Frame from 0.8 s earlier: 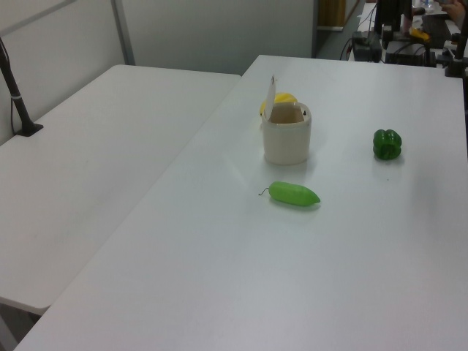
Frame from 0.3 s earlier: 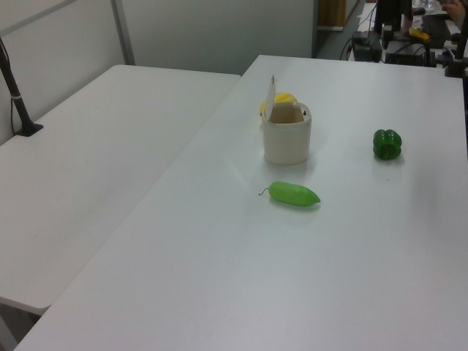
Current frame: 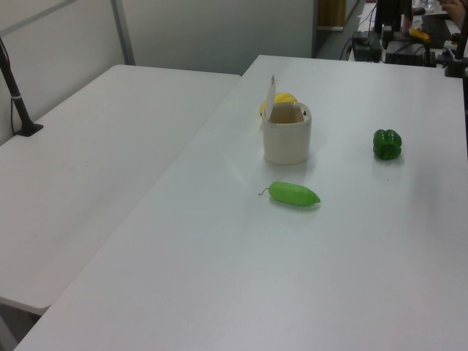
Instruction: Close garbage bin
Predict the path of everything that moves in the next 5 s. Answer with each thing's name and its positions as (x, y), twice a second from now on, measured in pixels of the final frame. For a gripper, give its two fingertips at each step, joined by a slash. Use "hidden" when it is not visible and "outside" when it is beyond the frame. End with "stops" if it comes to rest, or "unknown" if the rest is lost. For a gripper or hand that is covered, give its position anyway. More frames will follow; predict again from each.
white garbage bin lid: (271, 98) (271, 98) (271, 98) (271, 98) (271, 98) (271, 98) (271, 98) (271, 98) (271, 98) (274, 100) (281, 105)
gripper: (396, 31)/(389, 41) (395, 32)/(387, 42) (390, 40)/(389, 42) (367, 39)/(367, 39) (322, 48)/(322, 48) (294, 82)/(294, 82) (289, 82)/(289, 82) (283, 66)/(283, 66) (268, 68)/(268, 68) (274, 79)/(274, 79) (291, 96)/(291, 96)

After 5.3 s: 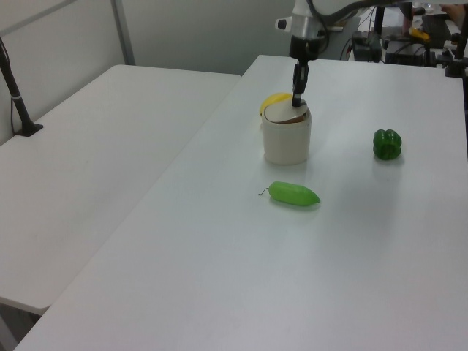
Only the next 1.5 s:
gripper: (296, 106)/(296, 107) (299, 112)/(299, 112) (298, 93)/(298, 93) (339, 58)/(337, 60)

